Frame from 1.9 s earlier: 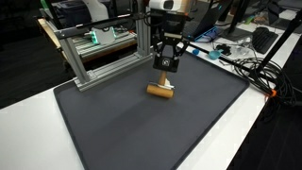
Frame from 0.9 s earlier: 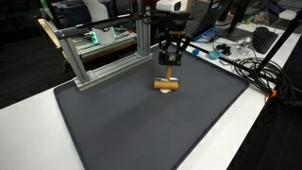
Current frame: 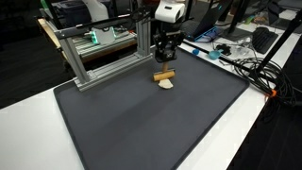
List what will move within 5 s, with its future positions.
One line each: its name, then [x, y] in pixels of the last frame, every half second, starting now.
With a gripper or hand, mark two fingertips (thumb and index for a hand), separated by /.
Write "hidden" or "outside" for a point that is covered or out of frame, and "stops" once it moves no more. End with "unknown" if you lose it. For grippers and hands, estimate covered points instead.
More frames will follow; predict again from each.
wooden dough roller: [164, 73] [162, 68] [168, 54] [174, 48] [173, 56] [170, 64] [166, 68] [164, 70] [166, 75] [167, 78] [170, 78]
gripper: [162, 56]/[171, 54] [162, 54]/[169, 52] [166, 23]/[173, 21] [173, 14]/[180, 12] [172, 27]/[174, 24] [172, 43]/[170, 39] [170, 49]/[167, 44] [168, 49]/[164, 45] [168, 55]/[164, 50] [171, 60]/[167, 55] [172, 60]/[169, 55]

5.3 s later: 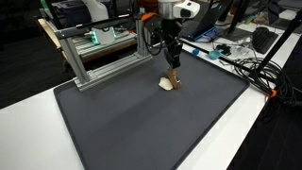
wooden dough roller: [173, 78] [167, 74] [165, 73] [165, 78] [164, 78] [163, 78] [159, 79] [151, 79] [158, 74] [162, 73] [165, 75]
gripper: [174, 61]/[170, 56] [166, 53]/[164, 49] [165, 53]/[163, 48] [165, 59]/[165, 54] [166, 60]/[166, 54] [168, 60]/[167, 54] [167, 60]/[166, 55] [160, 62]/[159, 57] [162, 54]/[163, 48] [164, 53]/[166, 48] [166, 55]/[171, 50]

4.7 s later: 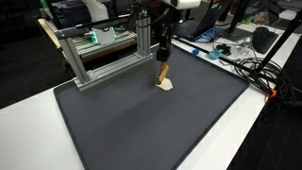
wooden dough roller: [162, 73] [166, 76] [166, 78] [165, 79] [158, 77] [154, 76] [165, 78] [168, 80] [160, 76] [155, 71] [157, 59]
gripper: [163, 54]/[167, 48] [167, 57]/[173, 53] [170, 65]/[176, 60] [168, 63]/[174, 59] [161, 62]/[166, 59] [161, 60]/[166, 57] [169, 60]/[175, 56] [171, 64]/[178, 60] [165, 62]/[171, 58] [160, 60]/[166, 56] [157, 38]/[165, 35]

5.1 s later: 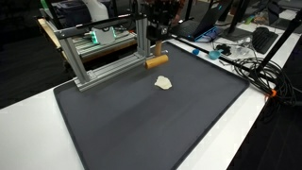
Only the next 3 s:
wooden dough roller: [157, 58] [139, 38] [137, 37] [135, 38] [132, 39] [131, 36] [133, 33]
human hand: [172, 23]/[174, 25] [174, 16]/[175, 18] [173, 14]/[174, 17] [171, 14]/[173, 16] [170, 13]/[172, 16] stops
gripper: [155, 33]/[164, 31] [132, 6]/[143, 6] [138, 5]/[148, 5] [131, 12]/[140, 12] [124, 15]/[133, 14] [118, 15]/[132, 12] [107, 7]/[126, 2]

